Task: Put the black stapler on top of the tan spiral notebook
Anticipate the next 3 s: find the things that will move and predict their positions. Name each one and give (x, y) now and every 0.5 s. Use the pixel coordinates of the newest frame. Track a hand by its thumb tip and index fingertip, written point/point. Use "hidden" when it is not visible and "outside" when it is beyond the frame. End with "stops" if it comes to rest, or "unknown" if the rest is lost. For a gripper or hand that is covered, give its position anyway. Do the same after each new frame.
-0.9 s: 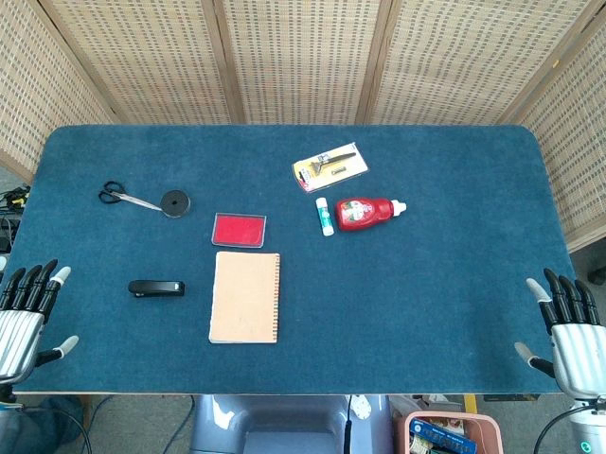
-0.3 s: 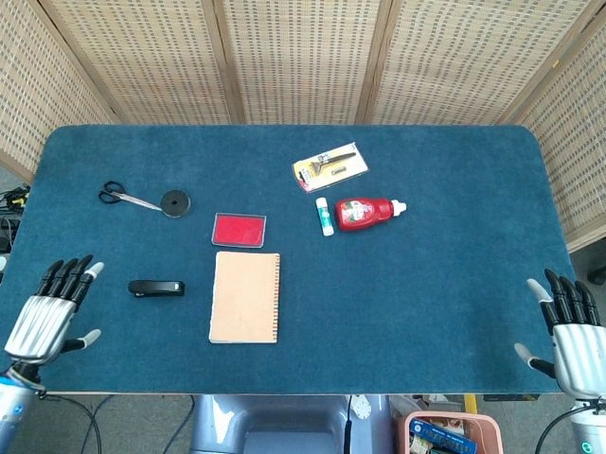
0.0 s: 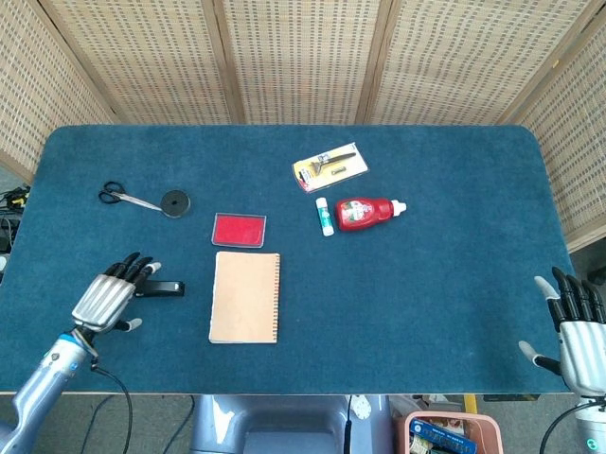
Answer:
black stapler: (156, 288) (156, 288) (156, 288) (166, 281) (214, 272) (236, 294) (249, 293)
left robot hand: (140, 322)/(159, 265) (162, 304)/(175, 271) (165, 296)/(170, 278) (173, 292)/(179, 277) (217, 289)/(229, 279) (246, 310)/(258, 305) (259, 314)/(286, 296)

